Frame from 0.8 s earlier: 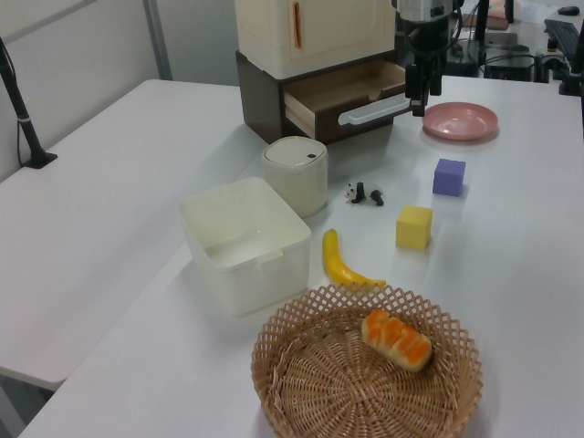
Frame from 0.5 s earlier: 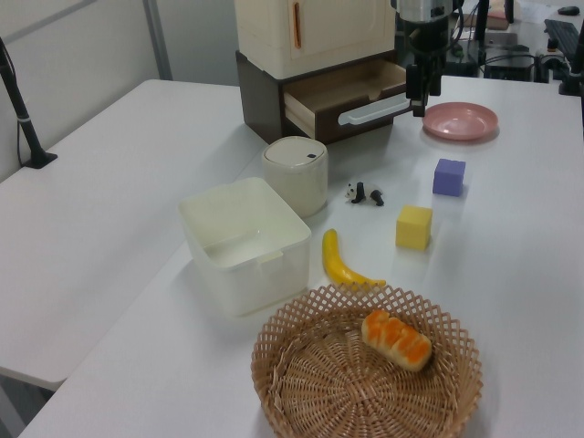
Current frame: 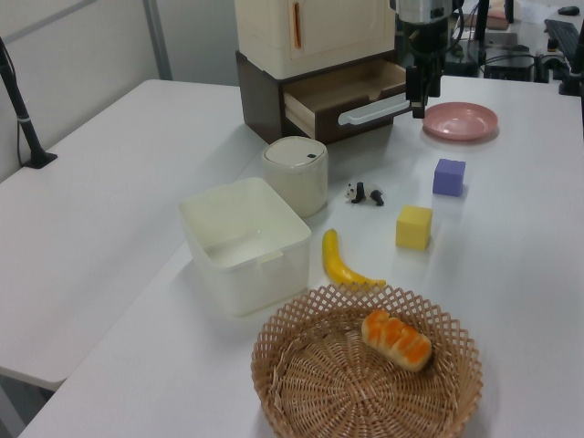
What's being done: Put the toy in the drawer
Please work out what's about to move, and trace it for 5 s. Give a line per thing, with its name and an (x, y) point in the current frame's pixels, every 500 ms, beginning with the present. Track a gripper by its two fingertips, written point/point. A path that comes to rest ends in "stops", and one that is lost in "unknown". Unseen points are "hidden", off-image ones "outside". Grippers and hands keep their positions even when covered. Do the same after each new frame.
panda toy: (364, 193) (364, 193) (364, 193) (364, 193) (364, 193) (358, 158) (349, 86) (342, 55) (342, 88) (347, 95) (345, 99)
gripper: (434, 97)/(419, 116) (422, 105)/(410, 124) (403, 132)/(396, 153) (389, 167)/(383, 189) (376, 185)/(370, 204) (362, 166)/(359, 175) (355, 72)/(350, 80) (347, 49)/(341, 56) (348, 92)/(342, 99) (355, 97)/(348, 104) (356, 99)/(348, 107)

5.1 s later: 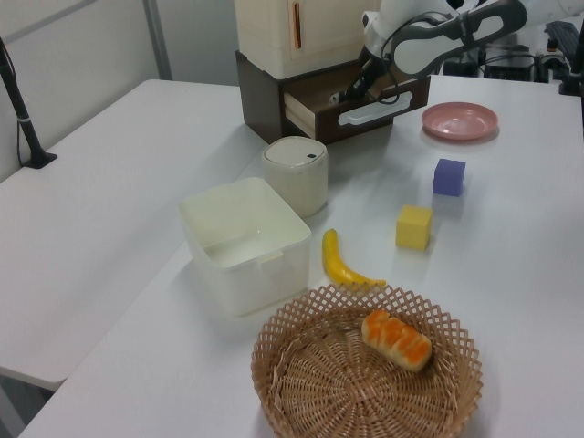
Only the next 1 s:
gripper: (359, 97)/(348, 108) (354, 76)/(334, 90) (379, 30)/(357, 41)

